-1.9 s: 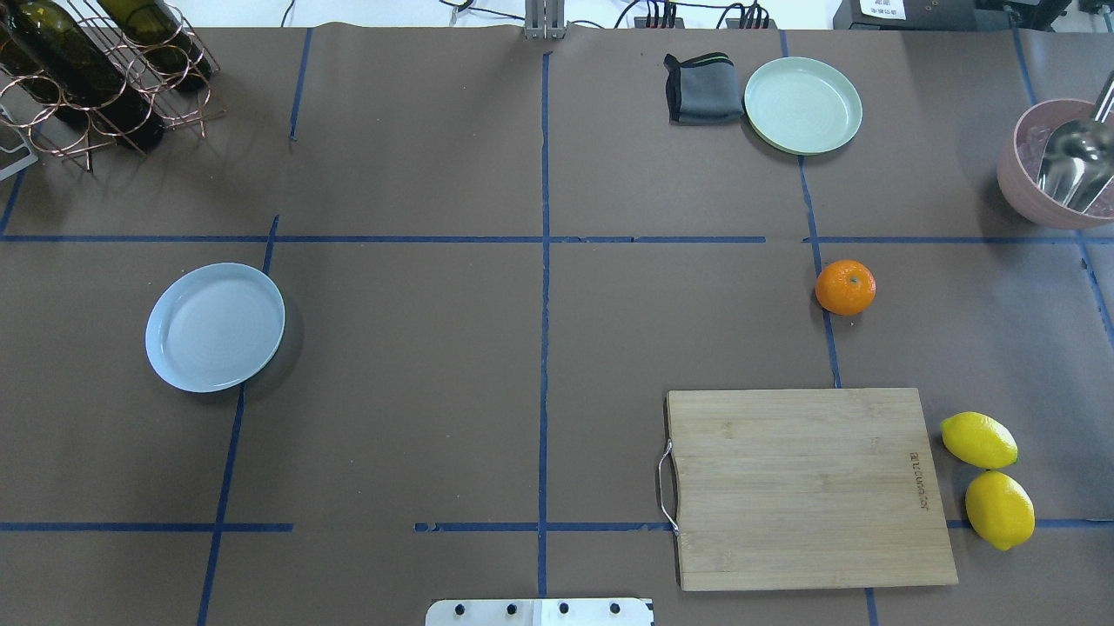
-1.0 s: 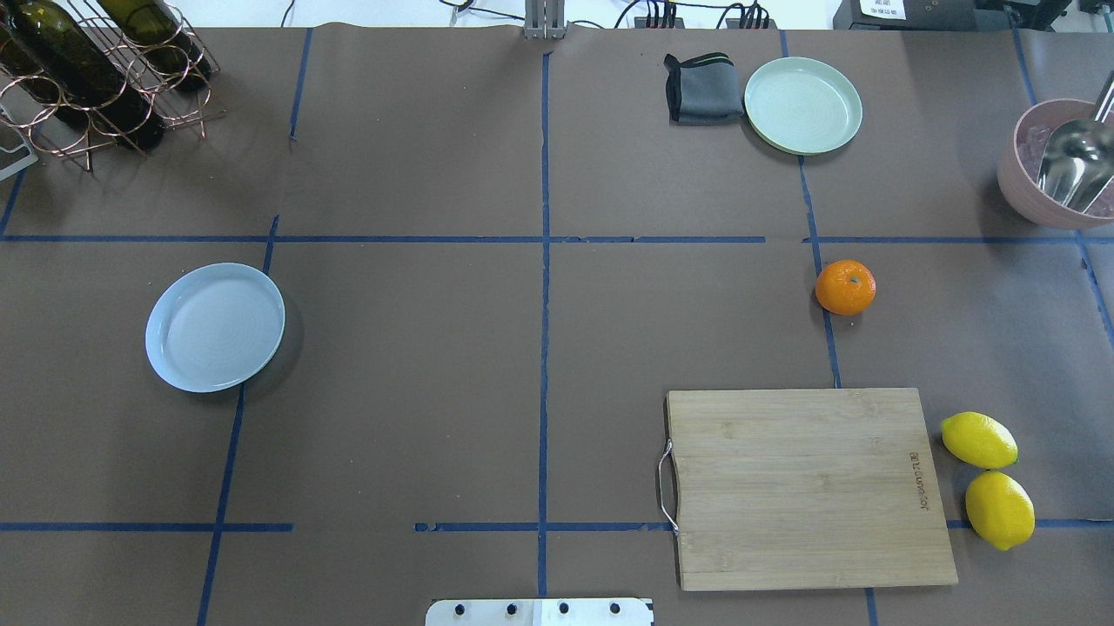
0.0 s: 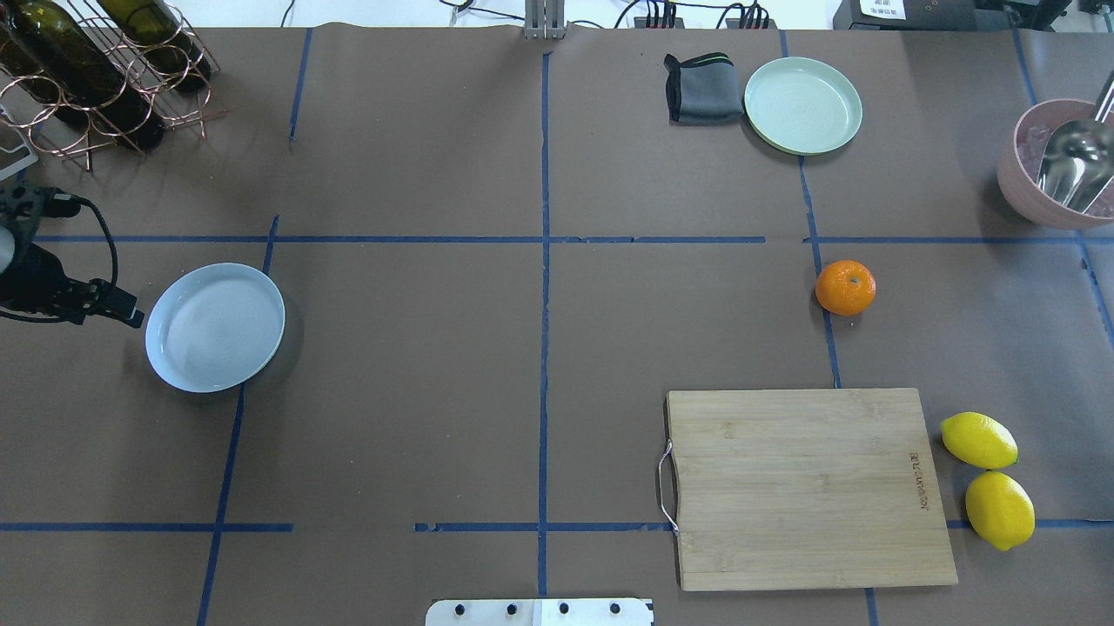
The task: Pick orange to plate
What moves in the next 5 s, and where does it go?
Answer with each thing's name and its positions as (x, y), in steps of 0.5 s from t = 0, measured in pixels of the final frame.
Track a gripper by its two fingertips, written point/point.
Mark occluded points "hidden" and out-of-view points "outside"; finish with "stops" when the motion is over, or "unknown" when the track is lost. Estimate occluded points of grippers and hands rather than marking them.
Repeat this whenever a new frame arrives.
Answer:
light blue plate: (214, 327) (214, 327) (214, 327) (255, 320) (463, 320) (554, 350) (556, 356) stops
robot's left gripper: (79, 315)/(134, 319) (116, 323)/(161, 323) (131, 329)/(170, 330) (188, 310)/(190, 310) (391, 319)/(392, 319) (486, 362)/(487, 362) (485, 373)/(487, 372) (465, 353)/(508, 340) (452, 355)/(510, 332) stops
robot's right gripper: outside outside outside outside outside outside outside (1079, 292)/outside (910, 290)/(971, 285) (848, 289)/(910, 283) (822, 293)/(883, 288)

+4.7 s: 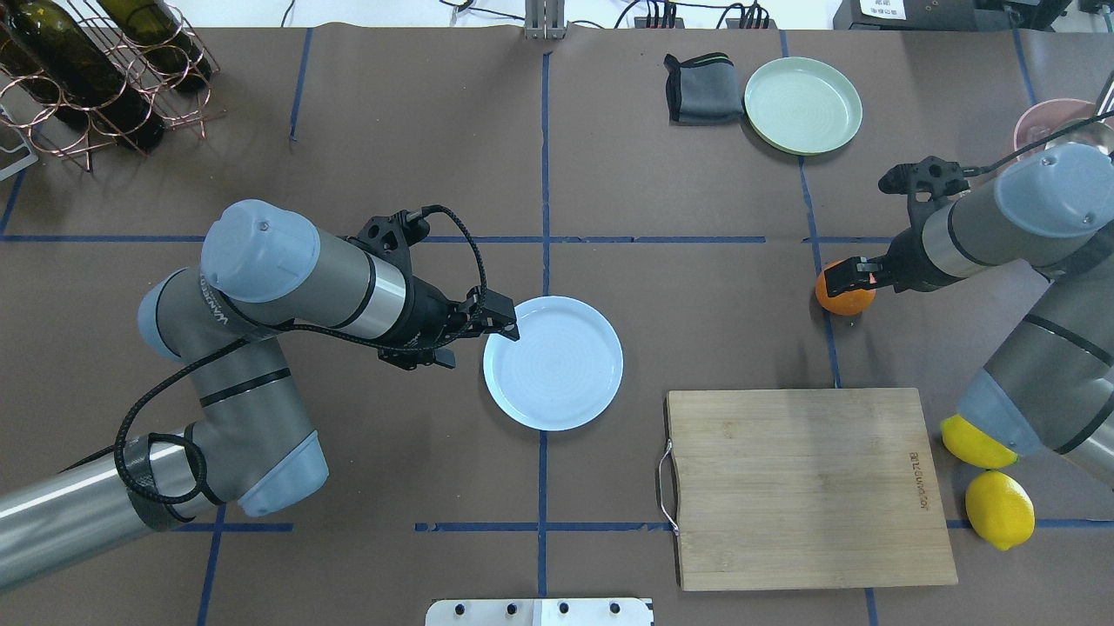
orange: (844, 287) (844, 287) (844, 287) (842, 287) (833, 285) (783, 275) (625, 337) (574, 360) (563, 361) stops
robot's left gripper: (453, 357)/(511, 333) (452, 357)/(510, 333) (453, 357)/(511, 332) (452, 357)/(510, 331) (451, 357)/(509, 331) (438, 351)/(496, 324) (356, 339)/(413, 311) (320, 332)/(377, 305) stops
robot's right gripper: (830, 290)/(892, 285) (819, 295)/(880, 289) (816, 295)/(878, 288) (809, 292)/(870, 285) (814, 289)/(864, 283) (761, 275)/(811, 276) (600, 331)/(651, 341) (539, 361)/(591, 371) (537, 356)/(588, 367) (537, 354)/(587, 364) (528, 351)/(592, 363)

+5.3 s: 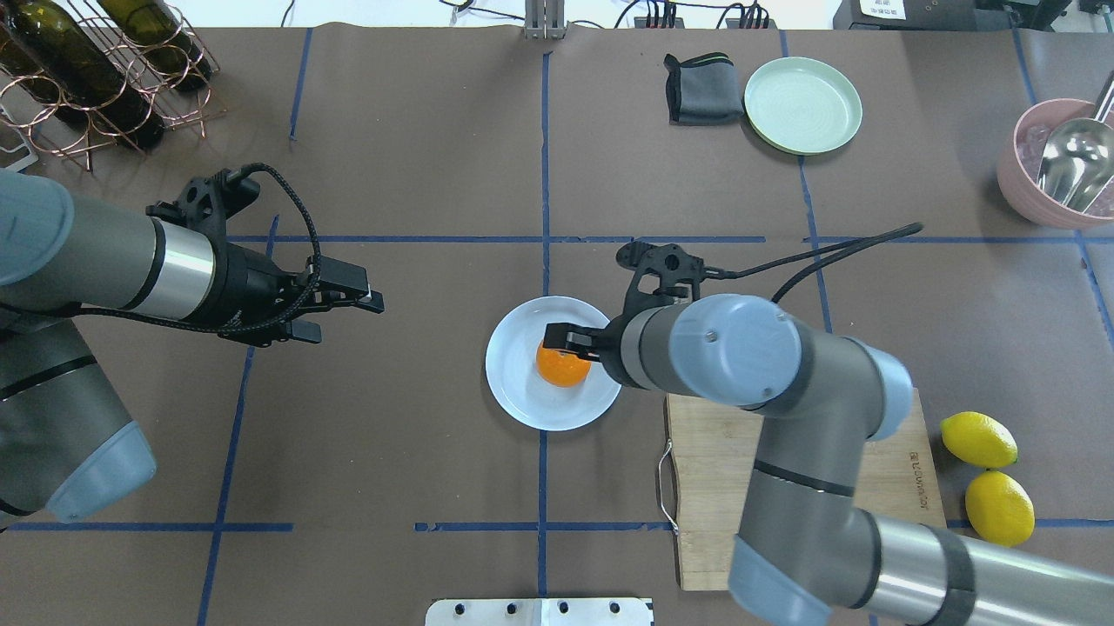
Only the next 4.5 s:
robot's left gripper: (320, 332)/(377, 306) (272, 340)/(330, 328) (186, 342)/(244, 349) (4, 312)/(59, 335) outside outside outside outside outside outside
robot's right gripper: (563, 342)/(629, 357) (731, 275)/(798, 299) (963, 247)/(1027, 257) outside outside outside outside outside outside outside

